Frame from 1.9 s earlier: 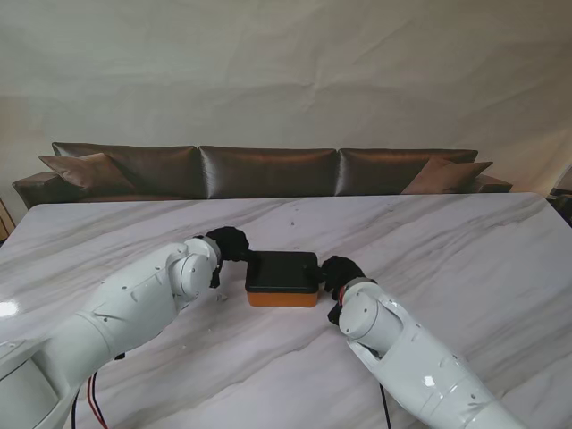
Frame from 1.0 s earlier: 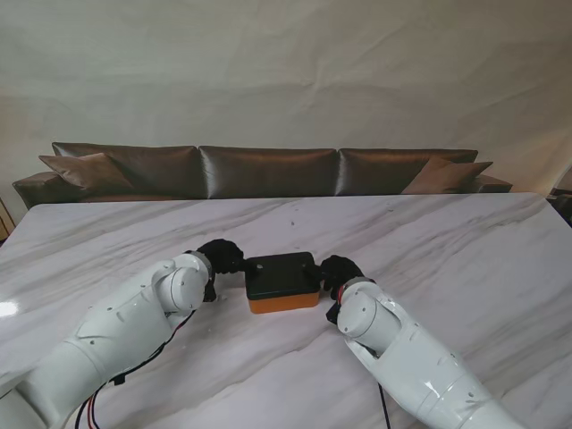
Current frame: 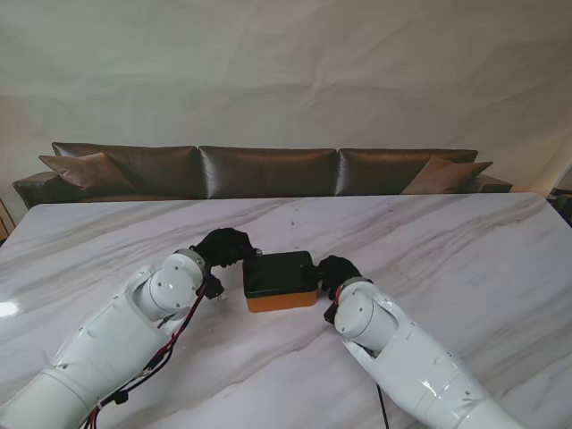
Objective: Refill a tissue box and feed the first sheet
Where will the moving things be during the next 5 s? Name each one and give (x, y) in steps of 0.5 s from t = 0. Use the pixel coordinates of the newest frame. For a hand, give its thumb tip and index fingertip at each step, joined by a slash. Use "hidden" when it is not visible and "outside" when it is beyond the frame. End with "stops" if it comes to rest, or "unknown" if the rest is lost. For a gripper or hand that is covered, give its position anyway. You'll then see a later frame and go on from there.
left black-gloved robot hand: (260, 253)/(250, 261) (261, 259)/(251, 264) (260, 263)/(252, 264) (260, 266)/(253, 263) (256, 270)/(249, 261) (250, 274)/(241, 259) (243, 277)/(233, 257) (242, 296)/(233, 269) (248, 308)/(239, 280) (255, 304)/(244, 280) (262, 287)/(246, 273)
right black-gloved robot hand: (301, 269)/(317, 275) (301, 269)/(317, 275) (301, 269)/(317, 275) (302, 269)/(317, 275) (304, 278)/(321, 278) (308, 292)/(326, 282) (312, 306)/(332, 285) (309, 311)/(329, 287) (301, 311)/(320, 286) (296, 307)/(315, 284) (295, 297)/(315, 281)

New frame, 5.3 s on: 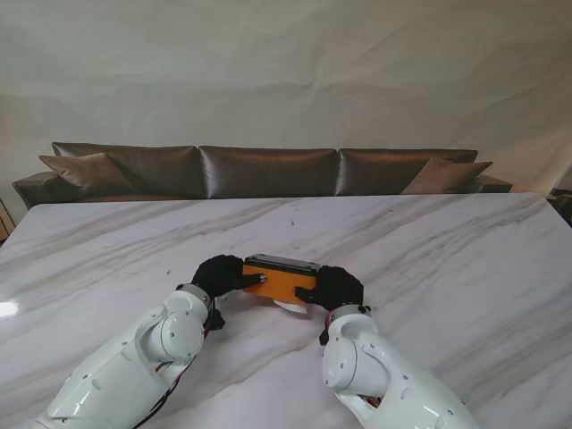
left black-gloved robot hand: (265, 278)/(248, 270) (258, 267)/(243, 272) (250, 262)/(238, 277) (239, 279)/(227, 274) (240, 293)/(226, 271) (254, 295)/(240, 272) (262, 281)/(244, 272) (253, 280)/(241, 279) (241, 278)/(230, 259) (237, 288)/(229, 256) (234, 297)/(229, 253)
right black-gloved robot hand: (295, 291)/(316, 279) (293, 280)/(313, 279) (295, 272)/(315, 287) (303, 292)/(324, 288) (303, 306)/(324, 285) (292, 304)/(314, 286) (290, 298)/(314, 285) (292, 286)/(313, 288) (301, 285)/(324, 275) (304, 301)/(317, 275) (307, 315)/(311, 275)

